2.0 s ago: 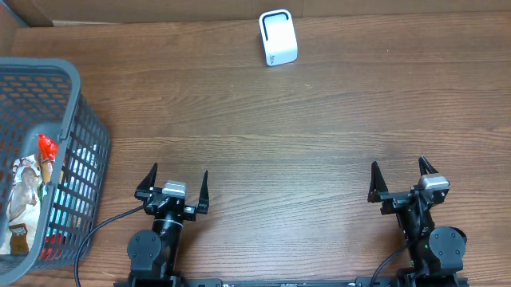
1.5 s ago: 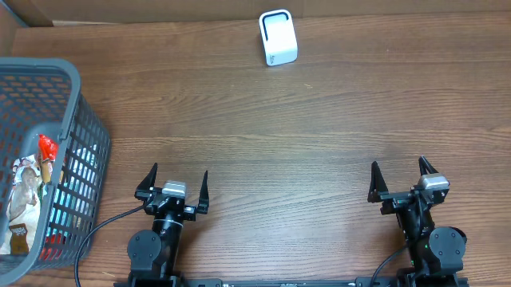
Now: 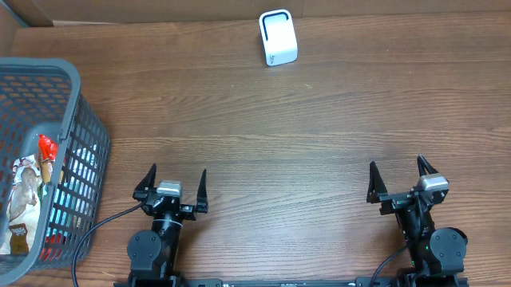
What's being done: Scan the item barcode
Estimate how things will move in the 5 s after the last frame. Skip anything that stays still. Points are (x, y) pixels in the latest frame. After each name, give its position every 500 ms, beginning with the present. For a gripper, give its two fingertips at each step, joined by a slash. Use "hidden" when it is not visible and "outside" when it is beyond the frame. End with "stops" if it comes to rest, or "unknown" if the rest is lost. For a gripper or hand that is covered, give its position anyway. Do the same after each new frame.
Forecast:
robot's left gripper: (159, 165)/(202, 171) (157, 167)/(200, 172) (143, 167)/(191, 173) (123, 121)/(178, 128) (99, 79)/(159, 86) outside/(4, 114) outside/(10, 151) (6, 187)/(38, 164) (11, 190)/(44, 171) (26, 189)/(40, 180) (30, 184)/(33, 182)
robot's right gripper: (373, 164)/(417, 156) (372, 164)/(415, 156) (379, 162)/(425, 153) (377, 153)/(423, 142) (369, 135)/(412, 127) (358, 136)/(397, 131) (348, 146)/(384, 144) (346, 150)/(381, 149) stops

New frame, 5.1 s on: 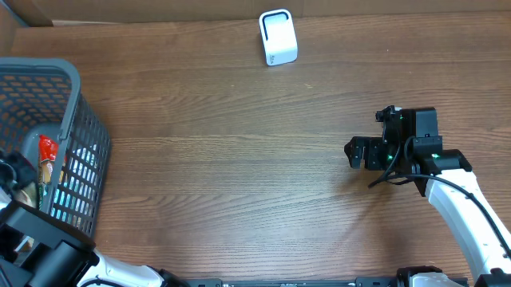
beige and brown snack pouch: (18, 204) hidden (106, 104) (217, 121) (246, 148) (249, 154) stops
robot's left gripper: (22, 177)/(25, 175) outside (132, 59)/(136, 60) (245, 113)/(252, 114) (247, 126)/(285, 132) (189, 53)/(237, 54) outside/(42, 76) (1, 191)/(34, 150) (34, 207)/(65, 173) (45, 208)/(81, 184) (57, 207)/(76, 196)

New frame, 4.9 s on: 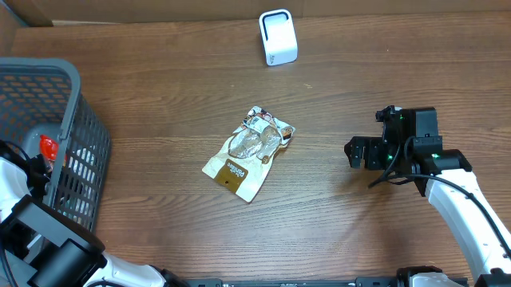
long pasta packet with red ends: (50, 196) (50, 196) (50, 196) (50, 196) (50, 196) (49, 196) (41, 192) (37, 146) (81, 102) (148, 115) (188, 155)
small teal packet: hidden hidden (40, 173) (28, 183) (28, 187) hidden hidden (22, 206) stops
robot's left gripper: (52, 210)/(83, 192) (56, 204)/(73, 194) (19, 166)/(30, 158) (17, 175)/(46, 154) (33, 191)/(62, 172) (40, 204)/(70, 186) (52, 192)/(57, 189) (24, 140)/(29, 138) (25, 64)/(31, 62) (168, 99)/(173, 99) (186, 147)/(190, 147)

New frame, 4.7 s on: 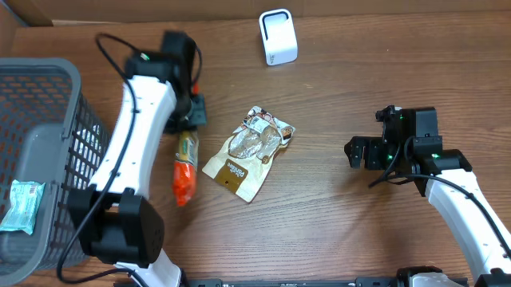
long pasta packet with red ends: (188, 143) (188, 166) stops
robot's left gripper: (186, 128)/(191, 127) (167, 150)/(202, 149) (138, 85)/(185, 79) outside/(47, 99) outside/(28, 127) (15, 208)/(57, 185) (16, 207)/(59, 192) (9, 204)/(52, 189) (6, 205)/(40, 193) (33, 198)/(41, 195) (44, 195)/(44, 195)

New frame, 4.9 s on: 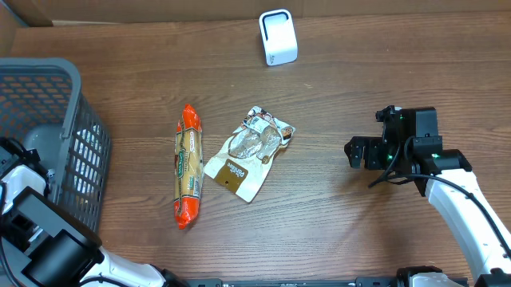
small teal packet: hidden hidden (36, 142) (40, 150) (42, 156) (42, 156) (42, 156) (42, 156) (42, 156) (37, 152) (26, 135)
robot's left gripper: (42, 196)/(42, 196) (53, 182)/(54, 182) (2, 100)/(2, 100) outside/(15, 73) outside/(28, 129) (25, 153)/(65, 141) (19, 141)/(61, 140) (30, 141)/(70, 141) (55, 146)/(69, 144) (63, 149)/(64, 149) (21, 113)/(23, 112)

